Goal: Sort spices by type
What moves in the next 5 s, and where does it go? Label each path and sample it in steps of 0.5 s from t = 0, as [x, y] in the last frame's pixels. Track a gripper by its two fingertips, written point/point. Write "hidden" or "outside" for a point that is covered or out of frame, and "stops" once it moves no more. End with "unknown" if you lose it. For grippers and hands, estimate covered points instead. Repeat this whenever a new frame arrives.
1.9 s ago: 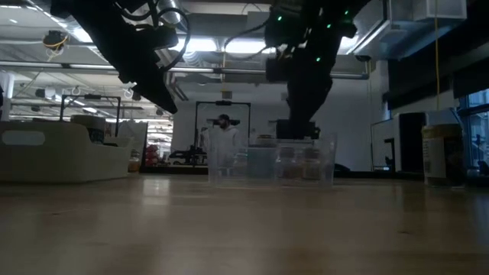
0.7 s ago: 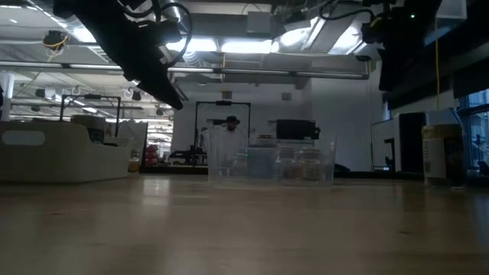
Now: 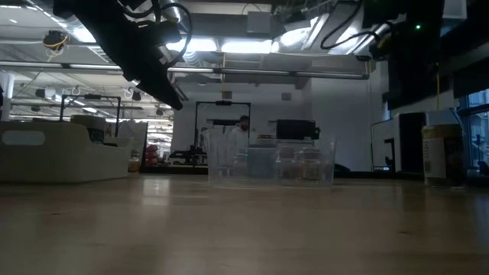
tall labeled spice jar: [443, 156] [443, 156] [443, 156] [442, 156] [441, 155] [415, 142] [387, 124] [339, 96] [289, 105] [283, 137] [294, 145]
robot's left gripper: [179, 105]/[181, 108] [179, 105]/[181, 108] [179, 105]/[181, 108] [179, 105]/[181, 108] [179, 105]/[181, 108] [178, 104]/[181, 106] [175, 99]/[176, 97] [164, 91]/[162, 84] [153, 85]/[149, 74] stops
robot's right gripper: [412, 101]/[424, 97] [432, 123]/[443, 116] [444, 140]/[454, 133] [440, 147]/[449, 141] [440, 146]/[446, 142] [415, 131]/[421, 132] [391, 102]/[388, 117] [348, 68]/[338, 92] [288, 77]/[281, 93] [277, 115]/[274, 122] [289, 111]/[283, 118]

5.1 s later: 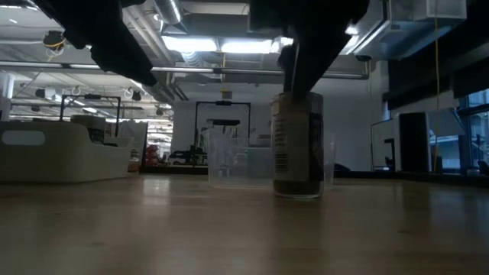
tall labeled spice jar: [297, 145] [297, 145] [297, 145] [297, 145] [297, 145] [297, 145] [297, 145] [297, 145] [295, 136] [252, 99] [177, 70]
robot's left gripper: [155, 82]/[151, 70] [165, 70]/[161, 55] [193, 30]/[191, 7] [224, 56]/[227, 38] [273, 64]/[283, 37] [295, 80]/[312, 53] [297, 102]/[315, 81] [300, 117]/[320, 100] [302, 116]/[316, 103] [267, 74]/[280, 56] [186, 53]/[196, 40]
robot's right gripper: [293, 97]/[287, 107] [332, 59]/[319, 69] [397, 81]/[384, 93] [385, 95]/[383, 115] [384, 120]/[385, 135] [381, 129]/[383, 140] [380, 137]/[383, 145] [380, 136]/[382, 145] [379, 136]/[382, 144] [378, 135]/[381, 144] [377, 142]/[381, 148]

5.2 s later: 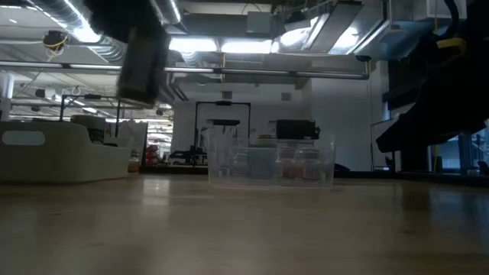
tall labeled spice jar: [145, 63] [100, 81] [80, 114] [71, 140] [66, 142] [62, 143] stops
robot's left gripper: [158, 51]/[169, 42] [113, 67]/[126, 66] [95, 94]/[110, 98] [84, 118]/[97, 124] [80, 120]/[97, 126] [94, 85]/[108, 89] [146, 68]/[159, 60] [201, 88]/[213, 81] [219, 118]/[227, 117] [233, 131]/[238, 136] [243, 148]/[243, 151]
robot's right gripper: [375, 140]/[380, 146] [375, 140]/[380, 146] [375, 140]/[380, 146] [375, 139]/[379, 145] [374, 138]/[379, 145] [374, 138]/[379, 145] [372, 137]/[378, 143] [371, 143]/[375, 141] [362, 160]/[369, 149] [360, 169]/[369, 154] [364, 171]/[372, 155]

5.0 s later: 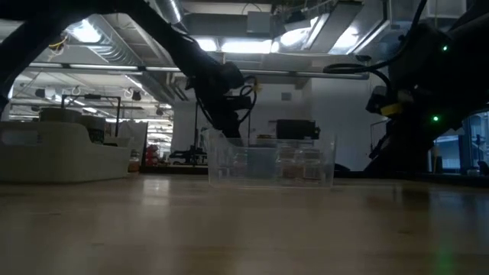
small glass spice jar: [241, 163] [241, 163] [240, 163] [239, 163] [240, 151] [253, 127] [261, 122] [266, 129] [265, 146] [263, 159] [260, 163]
robot's left gripper: [243, 148]/[243, 151] [244, 154]/[244, 156] [244, 159]/[244, 161] [244, 160]/[244, 161] [243, 144]/[244, 146] [252, 117]/[252, 117] [271, 106]/[270, 105] [274, 114]/[273, 112] [270, 141]/[268, 140] [270, 150]/[269, 151] [266, 154]/[265, 156]

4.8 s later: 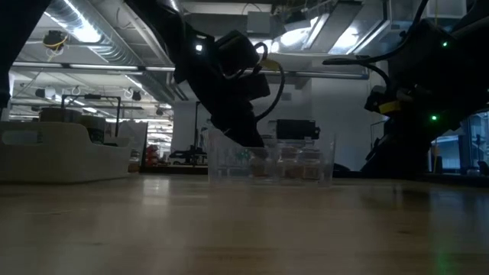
dark rectangular spice tin: [261, 161] [261, 161] [261, 161] [261, 161] [261, 161] [261, 161] [261, 161] [261, 161] [261, 161] [262, 136] [249, 99]
robot's left gripper: [266, 155]/[265, 156] [267, 154]/[265, 156] [270, 135]/[269, 134] [264, 99]/[268, 102] [258, 113]/[263, 117] [253, 135]/[258, 137] [257, 135]/[261, 137] [258, 148]/[261, 150] [259, 148]/[261, 149] [260, 130]/[262, 131] [248, 82]/[250, 80]

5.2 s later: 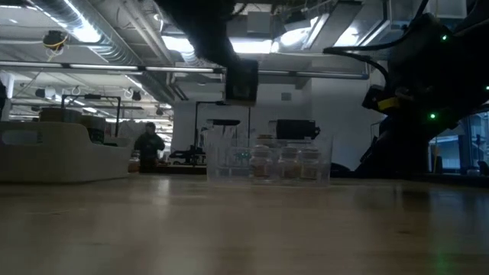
robot's left gripper: [237, 70]/[239, 67] [205, 44]/[204, 35] [131, 4]/outside outside outside outside outside outside [27, 3]/outside [133, 48]/[140, 36] [138, 81]/[151, 82]
robot's right gripper: [355, 173]/[363, 160] [351, 169]/[356, 153] [342, 158]/[349, 144] [332, 148]/[342, 138] [330, 147]/[340, 137] [330, 145]/[341, 135] [330, 145]/[341, 135] [330, 145]/[341, 135] [330, 145]/[341, 135] [331, 146]/[340, 133] [335, 150]/[342, 135]

